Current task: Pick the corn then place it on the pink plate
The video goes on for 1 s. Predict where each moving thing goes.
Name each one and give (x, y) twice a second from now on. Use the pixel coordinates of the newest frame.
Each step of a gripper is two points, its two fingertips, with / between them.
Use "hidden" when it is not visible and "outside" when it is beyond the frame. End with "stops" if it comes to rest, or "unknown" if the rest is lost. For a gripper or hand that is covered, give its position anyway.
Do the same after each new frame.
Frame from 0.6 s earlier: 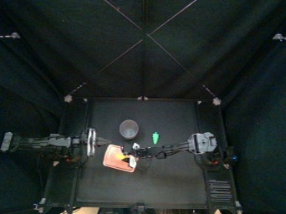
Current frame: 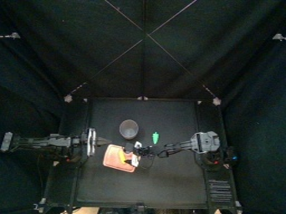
right gripper: (124, 161)/(123, 149) (136, 153)/(138, 141) (156, 153)/(155, 140)

